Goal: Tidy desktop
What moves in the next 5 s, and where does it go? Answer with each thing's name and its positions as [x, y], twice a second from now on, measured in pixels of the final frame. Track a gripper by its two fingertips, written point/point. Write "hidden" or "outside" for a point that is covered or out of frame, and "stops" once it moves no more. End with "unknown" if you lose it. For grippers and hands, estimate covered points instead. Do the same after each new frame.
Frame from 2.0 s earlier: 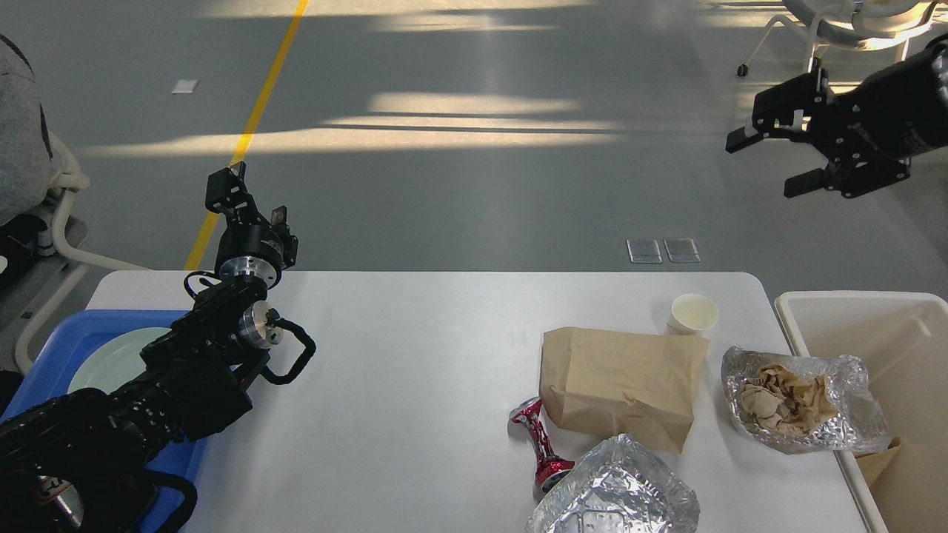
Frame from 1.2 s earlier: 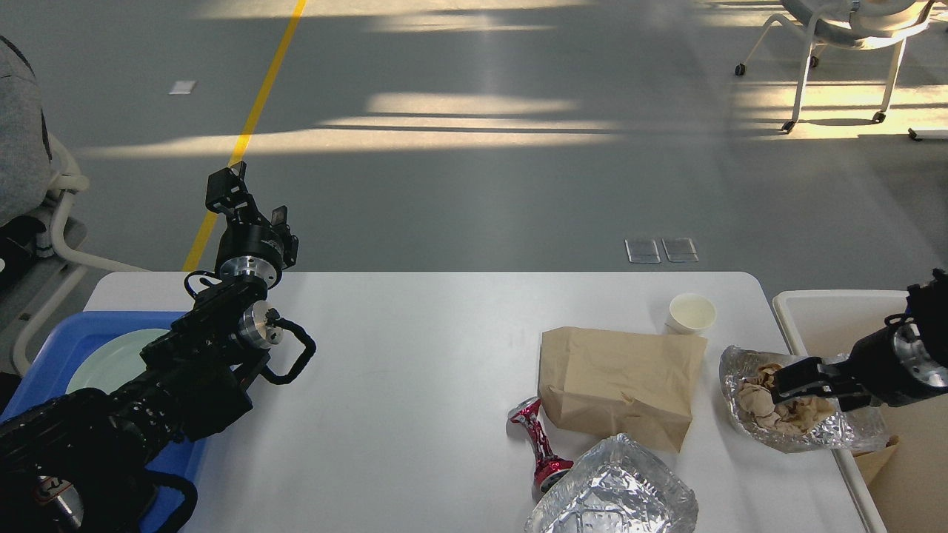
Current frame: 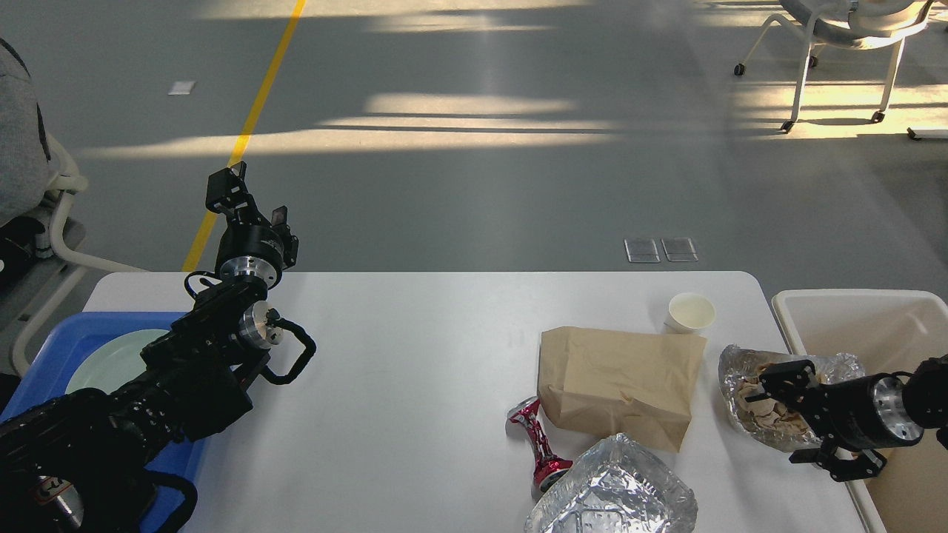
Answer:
crinkled aluminium foil tray: [803, 400] [803, 400] [803, 400] [790, 386] [772, 363] [776, 356] [780, 338] [809, 315] [849, 207] [880, 99] [829, 41]
crumpled brown paper ball: [787, 400] [787, 400] [787, 400] [768, 396] [741, 391] [748, 382] [758, 364] [781, 342] [830, 245] [866, 145] [784, 95]
robot's right gripper: [749, 405]/[792, 459] [743, 396]/[767, 457] [733, 412]/[751, 471] [725, 439]/[728, 447] [733, 446]/[734, 447] [752, 438]/[752, 438] [780, 419]/[780, 419] [802, 404]/[802, 404] [864, 334]/[864, 334] [903, 212]/[903, 212] [853, 128]/[853, 128]

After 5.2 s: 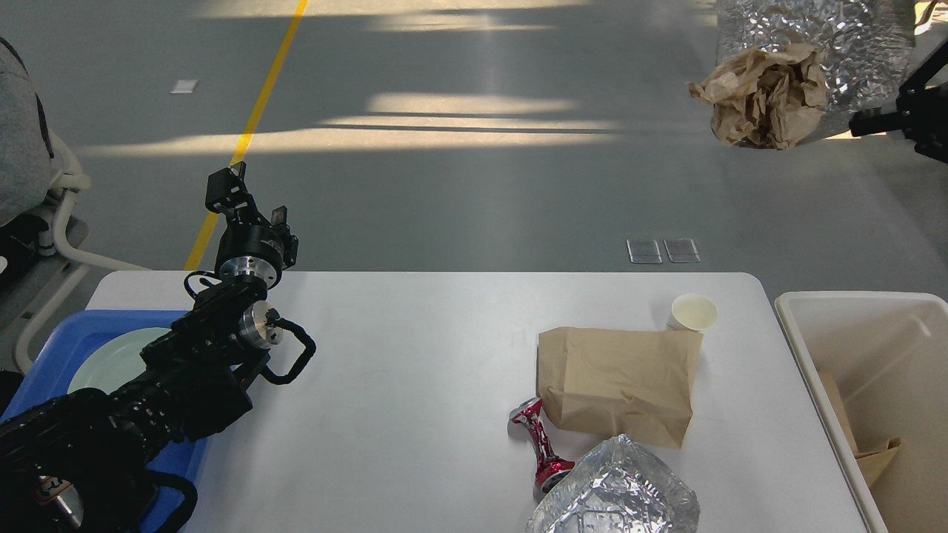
crinkled aluminium foil tray: [816, 30] [891, 130] [879, 340] [861, 416] stops
crumpled brown paper ball: [763, 96] [722, 293] [843, 451] [891, 510] hidden hidden hidden hidden hidden hidden hidden
robot's right gripper: [847, 126]/[847, 126] outside outside [933, 333]/outside [855, 175]/[861, 242] [761, 93]/[780, 155] [692, 64]/[727, 118] [617, 63]/[684, 94] [675, 88]/[760, 100] [713, 159]/[812, 162] [705, 187]/[800, 192]

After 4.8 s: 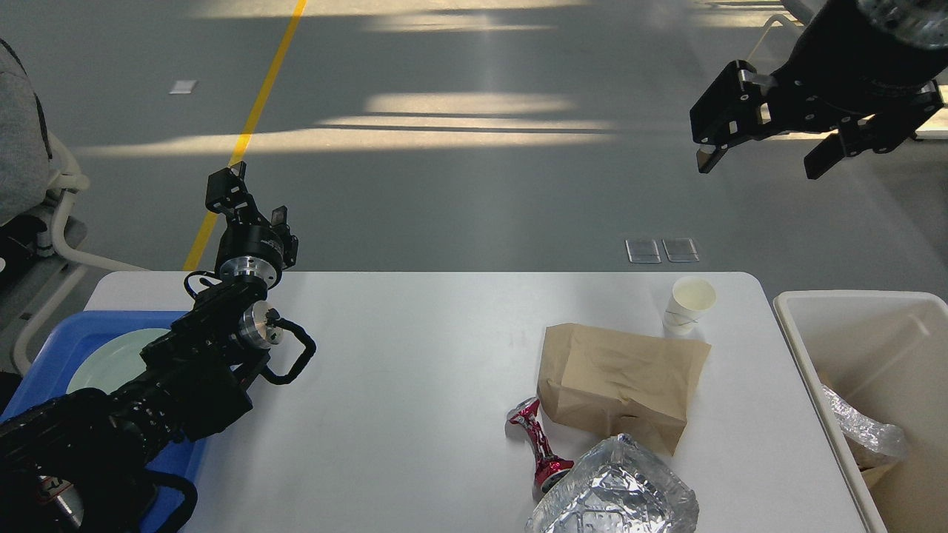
brown paper bag: [621, 386] [621, 386] [621, 386] [621, 387] [617, 389] [599, 385] [583, 271] [576, 150] [608, 28] [731, 119] [866, 320]
robot's right gripper: [705, 167]/[804, 171] [709, 257]/[798, 265] [693, 337]/[762, 358] [652, 395]/[711, 423] [681, 411]/[681, 411] [649, 398]/[649, 398] [614, 323]/[614, 323] [646, 115]/[646, 115] outside [844, 156]/[844, 156] outside

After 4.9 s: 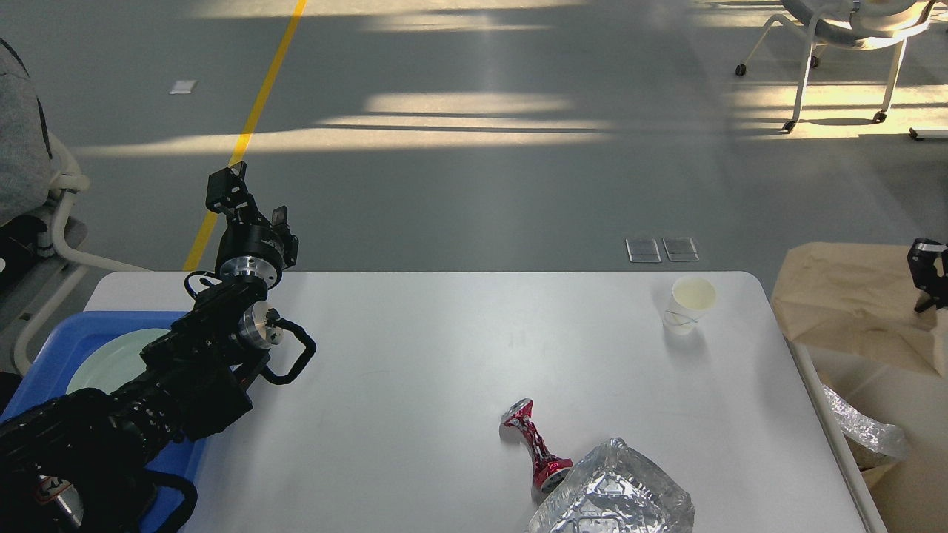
brown paper bag: [862, 305] [887, 398] [890, 429] stops
robot's right gripper: [929, 314]/[929, 314] outside [887, 320]/outside [734, 140]/[806, 169] outside [643, 62]/[709, 94] [640, 235]/[695, 257] [654, 264]/[707, 285] [649, 281]/[699, 303] [643, 273]/[693, 297] [649, 261]/[697, 286]

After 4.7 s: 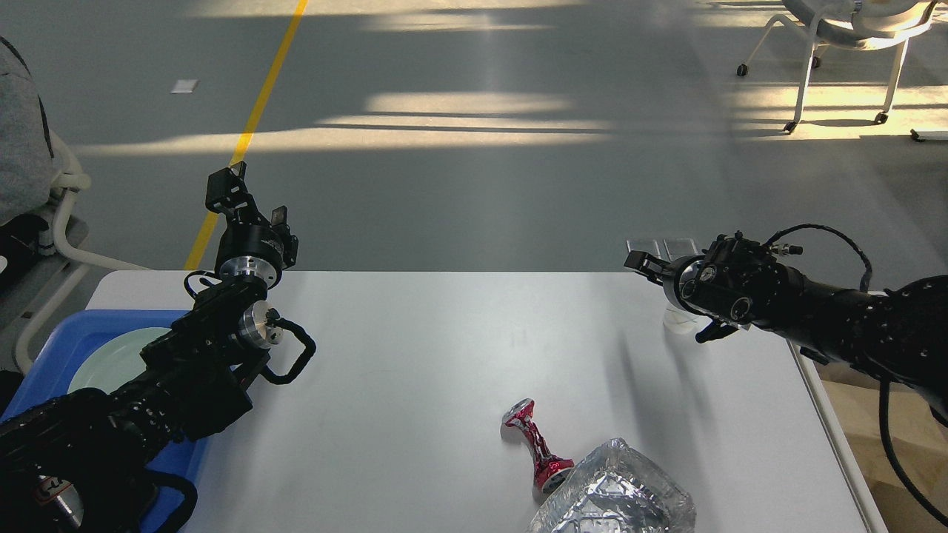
white paper cup: [687, 305] [687, 305] [687, 305] [687, 306] [687, 307] [687, 314] [683, 322] [698, 289] [738, 204] [771, 14] [789, 47]
robot's right gripper: [638, 269]/[688, 292] [650, 259]/[697, 285] [651, 270]/[697, 297] [649, 275]/[694, 303] [655, 288]/[680, 302] [661, 294]/[676, 302] [674, 304]/[674, 304] [663, 300]/[663, 300] [728, 184]/[728, 184] outside outside

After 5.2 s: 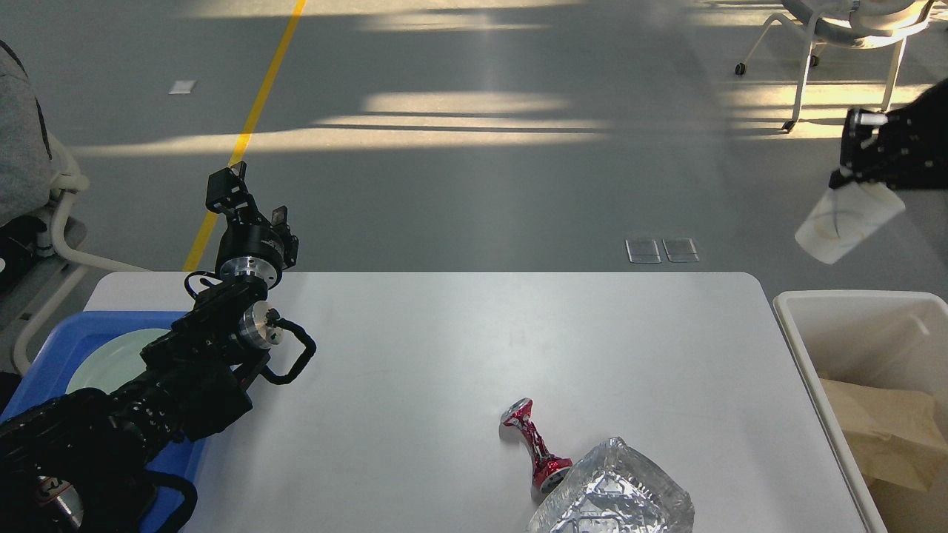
white paper cup: [847, 219] [916, 331] [864, 374] [846, 370] stops
robot's right gripper: [826, 156]/[826, 156] [911, 292]/[937, 306] [904, 310]/outside [823, 230]/[884, 265] [759, 32]/[829, 69] outside outside [704, 240]/[758, 266] [664, 341]/[719, 365] [626, 401]/[679, 422] [601, 431]/[651, 449]

